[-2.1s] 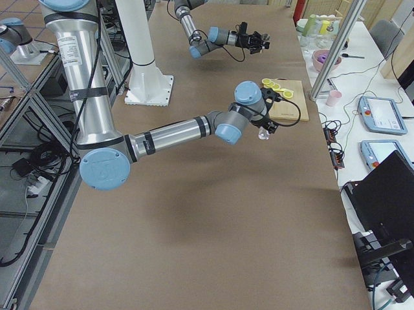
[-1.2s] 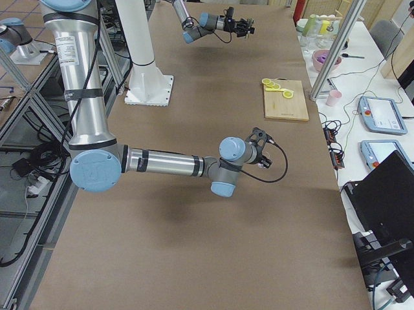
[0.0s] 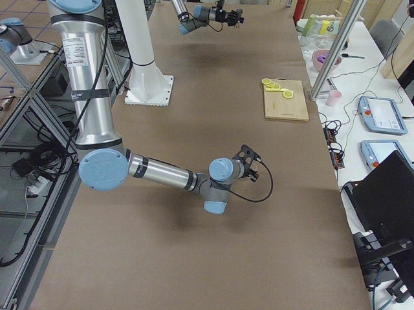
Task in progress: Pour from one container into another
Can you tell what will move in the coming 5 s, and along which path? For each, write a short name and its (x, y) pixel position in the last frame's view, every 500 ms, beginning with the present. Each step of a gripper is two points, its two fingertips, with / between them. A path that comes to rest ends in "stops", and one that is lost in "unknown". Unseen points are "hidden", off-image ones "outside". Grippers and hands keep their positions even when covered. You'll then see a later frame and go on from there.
steel jigger: (238, 18) (230, 14) (224, 11) (220, 10) (215, 10) (215, 11) (216, 12) (217, 14) (219, 17) (220, 20) (219, 23)
robot's left gripper: (242, 20)/(242, 22) (236, 16)/(235, 17) (228, 13)/(227, 15) (222, 11)/(221, 13) (219, 12)/(219, 14) (219, 14)/(219, 16) (220, 16)/(219, 17) (223, 17)/(223, 18) (225, 19)/(225, 21) (225, 24)/(225, 26) (224, 26)/(224, 28)
robot's right gripper: (248, 166)/(256, 172) (245, 165)/(253, 171) (245, 164)/(253, 171) (244, 165)/(252, 171) (244, 163)/(252, 169) (243, 161)/(252, 169) (240, 159)/(253, 170) (237, 157)/(251, 170) (238, 167)/(251, 182) (241, 185)/(252, 203) (240, 200)/(245, 222)

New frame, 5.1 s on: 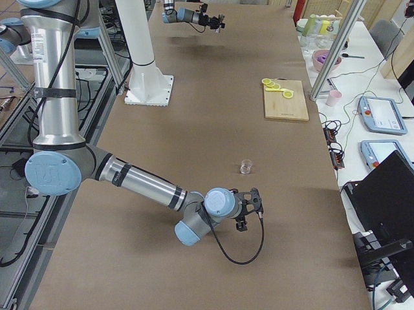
steel jigger: (219, 23) (218, 24) (218, 25) (217, 26) (217, 29) (217, 31) stops
robot's left gripper: (223, 27)/(223, 28) (223, 27)/(222, 29) (222, 28)/(222, 29) (222, 28)/(222, 30) (222, 28)/(221, 30) (221, 27)/(221, 31) (221, 26)/(220, 32) (220, 25)/(219, 31) (220, 17)/(219, 24) (220, 9)/(218, 16) (223, 10)/(220, 17)
robot's right gripper: (240, 201)/(244, 223) (242, 194)/(243, 215) (238, 193)/(239, 214) (233, 185)/(236, 206) (227, 187)/(228, 208) (222, 196)/(221, 217) (223, 195)/(222, 217) (224, 195)/(223, 216) (227, 192)/(227, 214) (232, 187)/(232, 209) (234, 185)/(234, 206)

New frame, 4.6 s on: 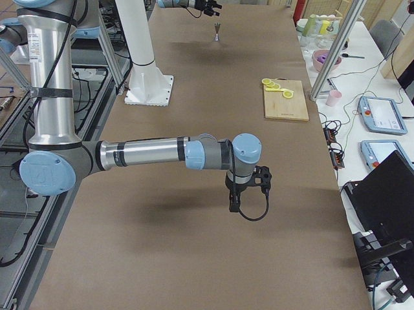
robot's left gripper: (221, 9)/(218, 16) (223, 10)/(220, 18) (230, 17)/(226, 25) (239, 19)/(236, 29) (251, 20)/(246, 31) (258, 23)/(253, 34) (254, 29)/(248, 38) (246, 30)/(241, 37) (248, 21)/(244, 28) (253, 4)/(250, 10) outside
robot's right gripper: (232, 187)/(232, 209) (234, 184)/(235, 205) (236, 179)/(237, 200) (236, 178)/(237, 199) (234, 179)/(235, 201) (230, 185)/(231, 206) (227, 187)/(226, 209) (227, 192)/(227, 214) (226, 190)/(226, 212) (224, 189)/(223, 211) (225, 183)/(225, 204)

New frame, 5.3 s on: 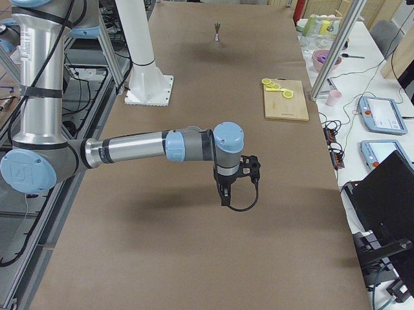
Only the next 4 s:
robot's right gripper: (224, 181)/(225, 203) (219, 185)/(222, 207) (218, 191)/(222, 213) stops

